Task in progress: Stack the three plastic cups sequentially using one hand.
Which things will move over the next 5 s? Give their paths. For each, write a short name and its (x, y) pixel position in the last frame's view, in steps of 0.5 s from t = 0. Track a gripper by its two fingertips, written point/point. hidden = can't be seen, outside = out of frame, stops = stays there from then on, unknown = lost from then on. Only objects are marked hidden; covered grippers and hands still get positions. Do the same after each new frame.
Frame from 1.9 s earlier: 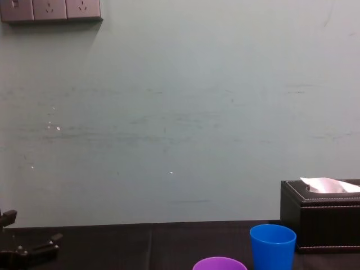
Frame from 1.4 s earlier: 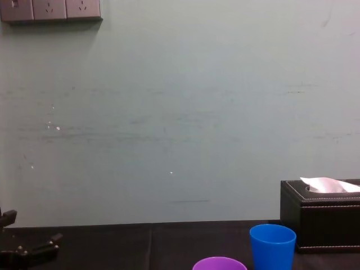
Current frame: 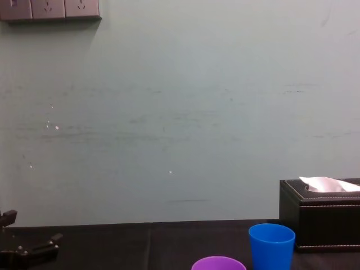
yellow-green plastic cup: hidden hidden hidden (334, 228) (307, 200) (284, 195) (280, 199) (275, 203) (273, 209) (274, 218) (273, 230)
right gripper: outside outside outside (322, 228)/(350, 212) (292, 193)/(323, 180) (269, 189)/(297, 176) (264, 192)/(292, 179) (259, 196)/(286, 183) (257, 202)/(283, 188) (257, 208)/(284, 195) (256, 209)/(286, 194)

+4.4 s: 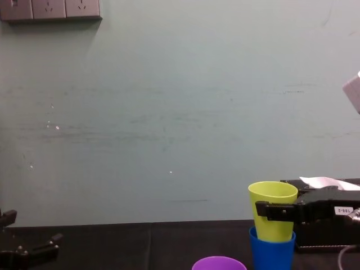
yellow-green plastic cup: (274, 215) (274, 227) (273, 240) (273, 249) stops
right gripper: (258, 208)/(284, 195) (257, 209)/(286, 194) (256, 210)/(287, 194) (256, 209)/(291, 192) (271, 235)/(299, 212) (281, 256)/(303, 232) (272, 263)/(293, 251) (263, 269)/(283, 269) (244, 269)/(266, 269) (227, 269)/(250, 269) (220, 269)/(244, 269)

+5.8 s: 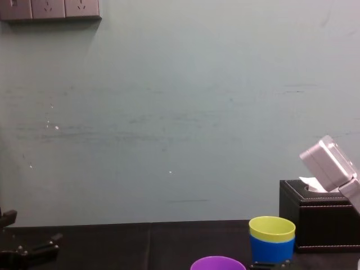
purple plastic cup: (218, 269) (219, 269) (225, 264) (246, 228) (268, 193) (280, 191) (280, 196) (277, 200) (275, 206) (274, 219) (273, 242)
right gripper: (209, 269)/(234, 269) (210, 269)/(235, 269) (216, 264)/(242, 257) (237, 226)/(261, 208) (259, 188)/(283, 175) (270, 186)/(293, 174) (270, 191)/(293, 178) (267, 196)/(289, 182) (264, 203)/(286, 188) (263, 206)/(286, 190) (261, 206)/(289, 188)

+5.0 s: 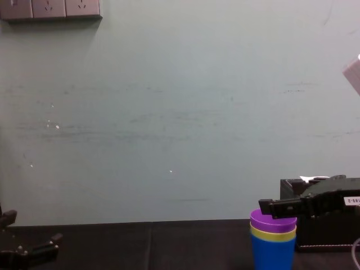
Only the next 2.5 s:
right gripper: (261, 206)/(289, 188) (260, 206)/(289, 188) (294, 197)/(327, 178) (331, 199)/(359, 180) (352, 216)/(359, 196) (355, 223)/(359, 203)

